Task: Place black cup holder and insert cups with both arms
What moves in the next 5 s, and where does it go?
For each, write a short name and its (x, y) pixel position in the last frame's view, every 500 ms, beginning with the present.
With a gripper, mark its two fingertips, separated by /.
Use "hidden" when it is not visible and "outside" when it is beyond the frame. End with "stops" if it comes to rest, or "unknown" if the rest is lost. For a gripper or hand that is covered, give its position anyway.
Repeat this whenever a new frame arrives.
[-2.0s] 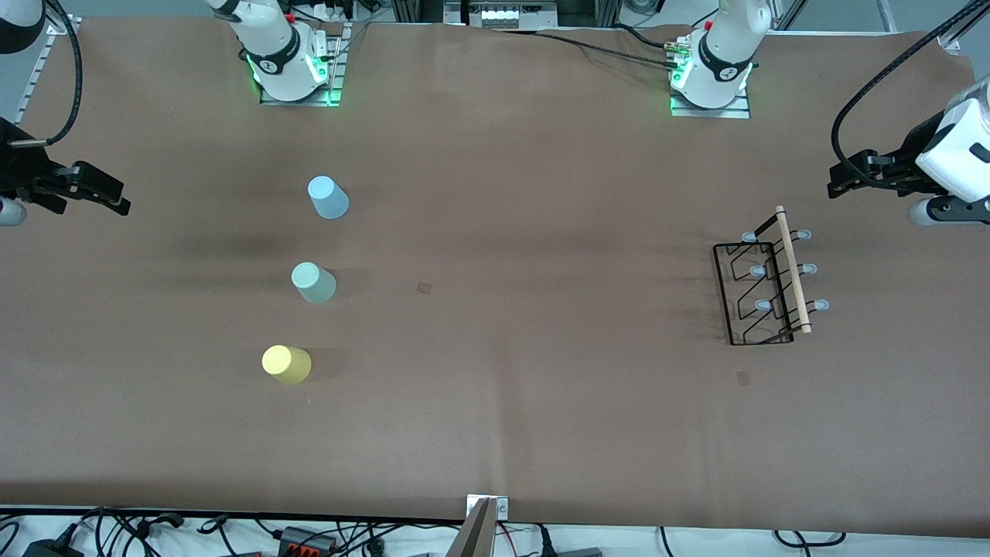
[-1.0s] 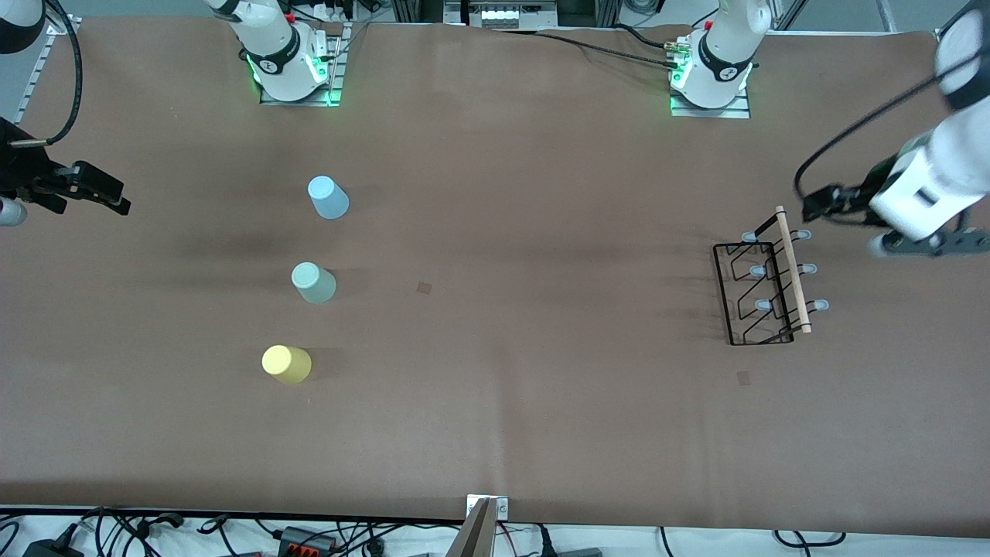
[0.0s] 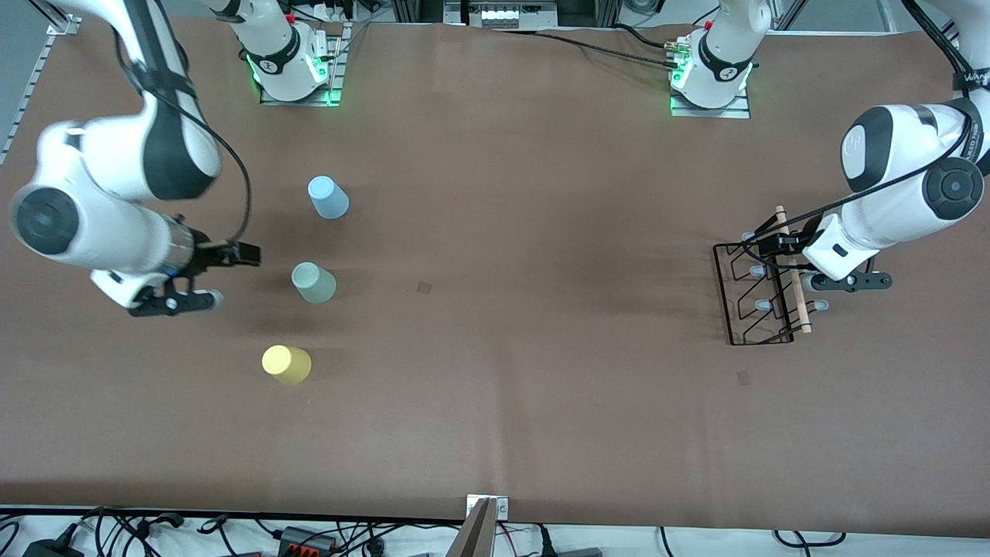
black wire cup holder with wooden handle: (766, 285) (766, 285) (765, 285) (740, 279) (658, 275) (559, 289) (511, 299) (501, 295) stops
pale green cup: (314, 283) (314, 283) (314, 283) (314, 283) (314, 283) (307, 286) (292, 290) (287, 290) (291, 290) (344, 278) (421, 247)
robot's left gripper: (762, 254)/(806, 253) (767, 258)/(800, 257) (779, 259)/(787, 259) (769, 245)/(777, 245) (669, 235)/(678, 236) (552, 256)/(561, 257) (495, 263)/(503, 264) (494, 265)/(502, 266) (477, 261)/(508, 263) (566, 275)/(620, 267) (712, 274)/(770, 268)
robot's right gripper: (207, 267)/(255, 262) (249, 280)/(293, 282) (282, 276)/(322, 282) (289, 272)/(328, 279) (288, 271)/(327, 278) (291, 277)/(318, 282) (261, 277)/(291, 283) (264, 278)/(294, 284) (267, 276)/(297, 282) (313, 266)/(344, 270) (405, 229)/(437, 232)

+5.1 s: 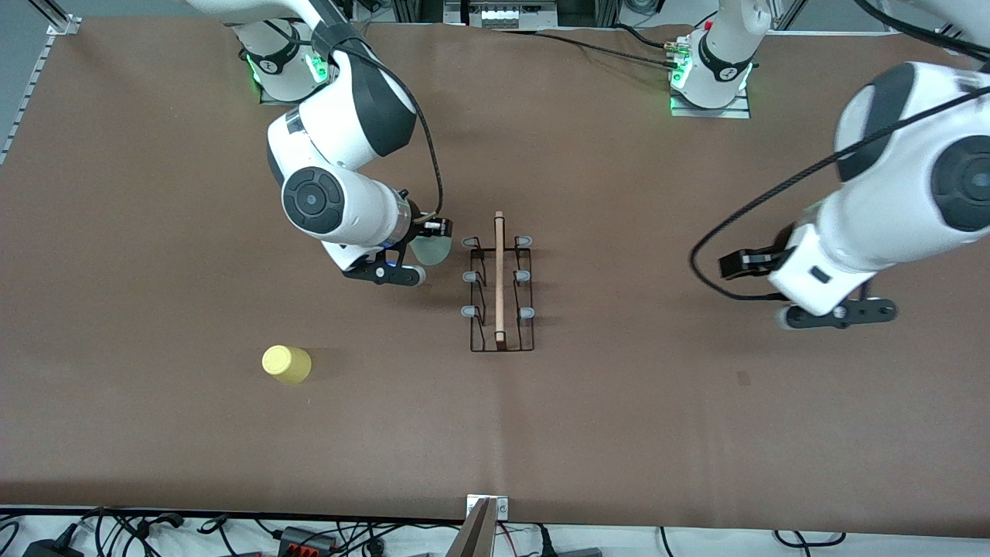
pale green cup: (430, 243) (462, 243) (467, 246) (469, 250) stops
yellow cup: (286, 364) (286, 364) (286, 364) (286, 364) (286, 364) (286, 364) (286, 364) (286, 364) (286, 365) (323, 359) (411, 332)
robot's left gripper: (726, 273)/(784, 268) (812, 246)/(876, 249) (806, 224)/(866, 226) (809, 210)/(870, 214) stops
robot's right gripper: (409, 227)/(440, 230) (443, 225)/(473, 230) (452, 226)/(481, 231) (448, 228)/(491, 240) (354, 289)/(394, 312) (262, 351)/(306, 363) (250, 361)/(293, 368) (257, 361)/(300, 367) (264, 364)/(293, 367) (295, 359)/(327, 358) (389, 325)/(421, 322)

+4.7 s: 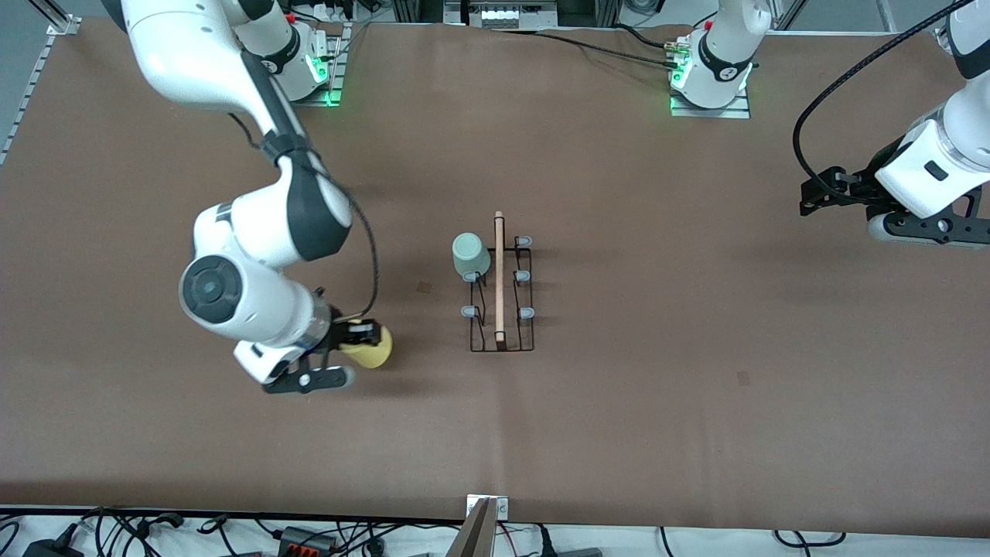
yellow cup: (368, 344) (440, 325) (456, 323) (472, 320) stops
robot's right gripper: (341, 344)/(373, 341) (415, 319)/(447, 317) (442, 311)/(474, 309) (451, 314)/(482, 312) (440, 315)/(486, 312) (372, 321)/(422, 323) (239, 324)/(293, 328) (114, 302)/(168, 312) (45, 264)/(106, 267) (52, 242)/(113, 243) (66, 206)/(124, 207)

